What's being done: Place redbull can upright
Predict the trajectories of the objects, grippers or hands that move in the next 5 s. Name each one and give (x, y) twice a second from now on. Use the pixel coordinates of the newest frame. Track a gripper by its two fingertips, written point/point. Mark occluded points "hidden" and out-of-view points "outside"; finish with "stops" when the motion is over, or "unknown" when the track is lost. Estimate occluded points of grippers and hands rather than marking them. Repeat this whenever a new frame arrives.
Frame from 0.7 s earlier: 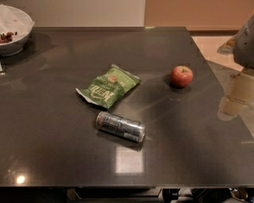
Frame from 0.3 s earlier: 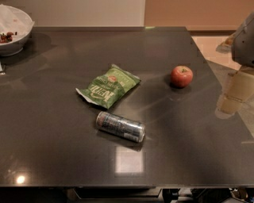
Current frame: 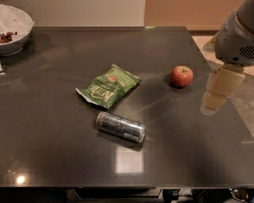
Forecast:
silver and blue Red Bull can: (121, 127) (121, 127) (121, 127) (121, 127) (121, 127) (121, 127) (121, 127) (121, 127) (121, 127) (123, 125) (129, 115)
robot gripper with beige fingers: (207, 112)/(205, 48) (179, 113)/(179, 55) (158, 119)/(159, 64) (140, 128)/(143, 75) (121, 136)/(127, 85) (111, 146)/(118, 97) (104, 150)/(112, 102) (102, 150)/(109, 107) (106, 140)/(111, 113) (109, 131)/(114, 115) (116, 120)/(121, 104)

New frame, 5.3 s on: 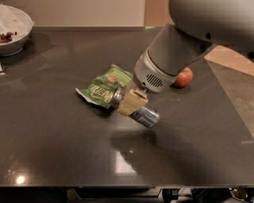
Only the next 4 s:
silver and blue Red Bull can: (134, 108) (138, 101) (137, 98) (135, 98) (134, 102) (134, 107) (133, 111) stops
robot gripper with beige fingers: (122, 112)/(127, 97) (128, 105)/(133, 89) (131, 103)/(134, 86) (131, 103)/(134, 86) (132, 107)/(134, 90) (132, 111)/(134, 94) (131, 114)/(134, 97) stops

